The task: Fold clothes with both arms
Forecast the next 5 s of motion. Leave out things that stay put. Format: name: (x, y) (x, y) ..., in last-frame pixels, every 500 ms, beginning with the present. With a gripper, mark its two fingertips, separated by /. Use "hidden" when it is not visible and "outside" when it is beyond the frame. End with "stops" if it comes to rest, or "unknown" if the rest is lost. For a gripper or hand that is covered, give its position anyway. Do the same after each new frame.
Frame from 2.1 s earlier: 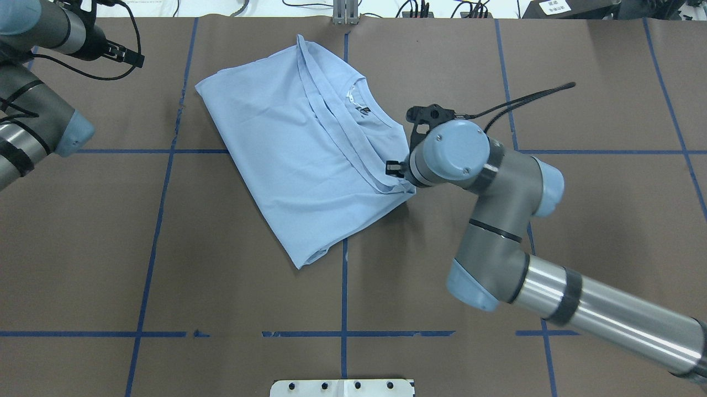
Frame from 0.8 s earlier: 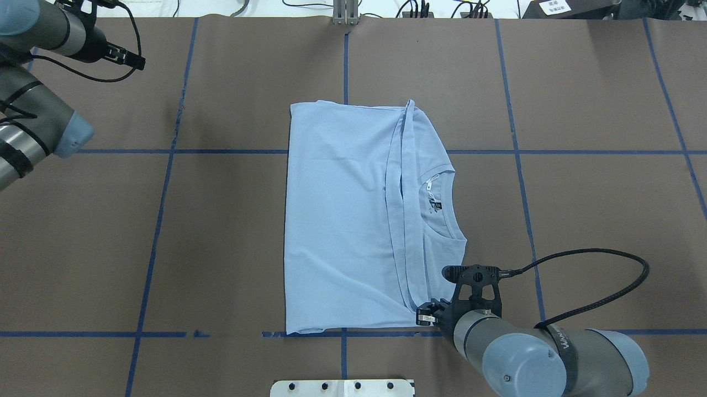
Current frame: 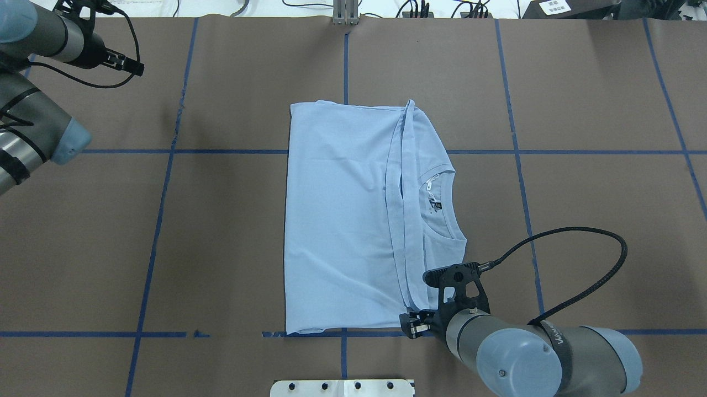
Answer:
light blue T-shirt: (369, 217) (369, 217) (369, 217) (370, 219) (375, 224) (379, 229) stops
robot's right gripper: (409, 311)/(449, 302) (416, 314)/(434, 309) (414, 314)/(418, 313) (419, 308)/(420, 308) (457, 317)/(457, 317) (462, 334)/(463, 334) (433, 318)/(466, 316) (416, 288)/(453, 278) (421, 287)/(451, 278) (421, 294)/(451, 285) (423, 300)/(448, 291)

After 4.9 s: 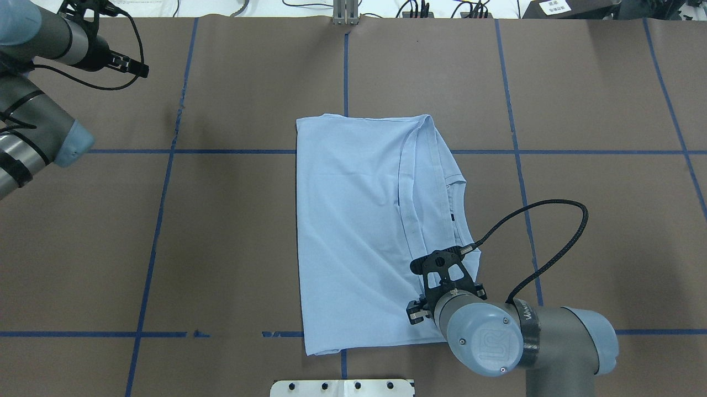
robot's left gripper: (112, 60)/(148, 73) (112, 61)/(148, 74) (112, 61)/(148, 74) (112, 60)/(148, 74) (113, 60)/(149, 74) (113, 61)/(149, 74) (124, 70)/(159, 79) (167, 138)/(201, 137) (238, 240)/(272, 232) (295, 324)/(328, 312) (315, 340)/(344, 327)
robot's right gripper: (423, 299)/(448, 290) (425, 300)/(444, 293) (434, 297)/(434, 297) (443, 293)/(443, 292) (481, 296)/(481, 296) (465, 299)/(488, 294) (433, 264)/(478, 257) (425, 245)/(468, 243) (446, 247)/(486, 247) stops

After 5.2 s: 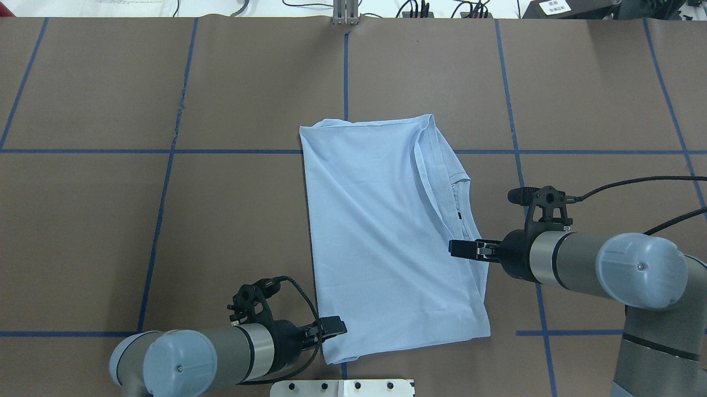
robot's left gripper: (318, 341)/(347, 327) (320, 343)/(349, 330) (323, 348)/(350, 336) (326, 355)/(351, 344) (330, 354)/(353, 343) (328, 350)/(352, 339) (330, 350)/(350, 340) (339, 345)/(340, 344) (333, 339)/(333, 339) (314, 335)/(315, 335) (315, 337)/(316, 337)
robot's right gripper: (451, 246)/(490, 248) (451, 246)/(490, 249) (451, 246)/(490, 249) (451, 246)/(491, 249) (451, 246)/(491, 249) (451, 246)/(491, 249) (452, 246)/(491, 249) (456, 246)/(495, 257) (455, 261)/(490, 283) (450, 297)/(485, 324) (445, 314)/(478, 341)

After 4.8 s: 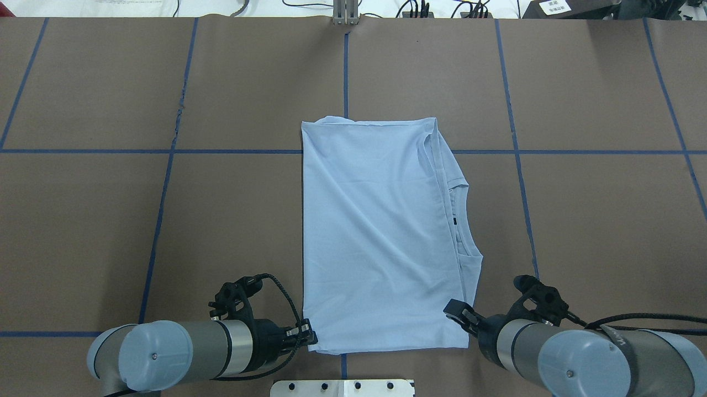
light blue T-shirt: (386, 237) (386, 237) (386, 237) (383, 239) (379, 242) (371, 259) (364, 257) (364, 231) (363, 216) (362, 209) (360, 201)
robot's left gripper: (315, 337)/(315, 336) (316, 338)/(316, 337) (316, 339)/(317, 338) (317, 340)/(317, 340) (312, 341)/(313, 341) (291, 351)/(292, 351) (299, 308)/(299, 308) (301, 234)/(302, 234) (300, 199)/(301, 199) (294, 168)/(294, 168) (289, 150)/(290, 150)
robot's right gripper: (450, 313)/(484, 340) (439, 312)/(472, 337) (440, 308)/(467, 329) (449, 314)/(454, 318) (445, 309)/(447, 310) (452, 312)/(453, 313) (433, 295)/(434, 296) (416, 224)/(417, 225) (405, 179)/(406, 179) (404, 164)/(406, 165) (408, 159)/(409, 160)

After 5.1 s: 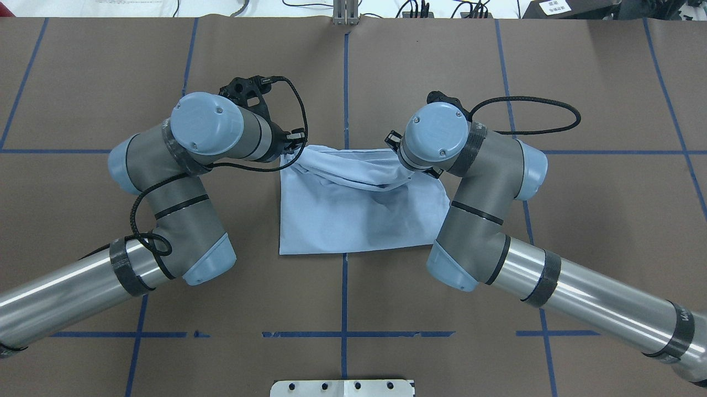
robot's left gripper: (290, 150)/(291, 149) (290, 149)/(290, 149) (279, 146)/(291, 144) (235, 138)/(272, 134) (234, 137)/(271, 133) (235, 137)/(271, 133) (234, 137)/(271, 133) (236, 137)/(272, 132) (238, 141)/(274, 136) (270, 162)/(306, 157) (289, 168)/(325, 163)
robot's right gripper: (408, 160)/(409, 161) (411, 161)/(412, 162) (403, 156)/(420, 165) (379, 156)/(417, 168) (365, 186)/(405, 188) (363, 194)/(402, 190) (368, 182)/(406, 176) (382, 141)/(420, 136) (398, 75)/(438, 73) (404, 59)/(444, 59) (404, 59)/(445, 59)

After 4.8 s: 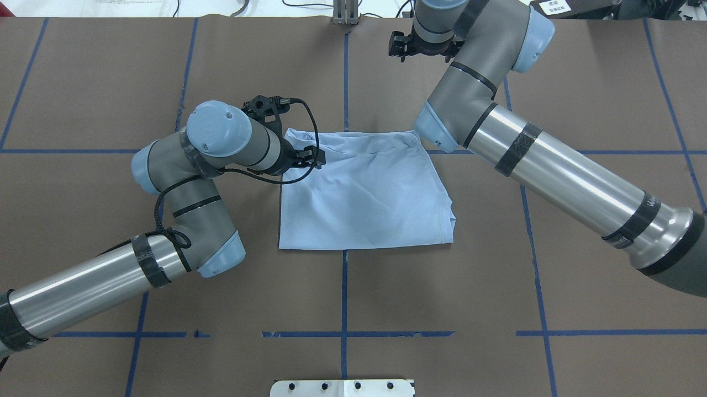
light blue T-shirt: (361, 192) (355, 188) (341, 181) stops
robot's left gripper: (283, 170)/(319, 165) (289, 163)/(324, 158) (257, 133)/(292, 127) (244, 114)/(279, 106) (258, 113)/(292, 103) (279, 115)/(292, 110) (284, 120)/(294, 116) (280, 121)/(297, 114) (279, 119)/(297, 112) (278, 117)/(294, 111) (284, 116)/(285, 116)

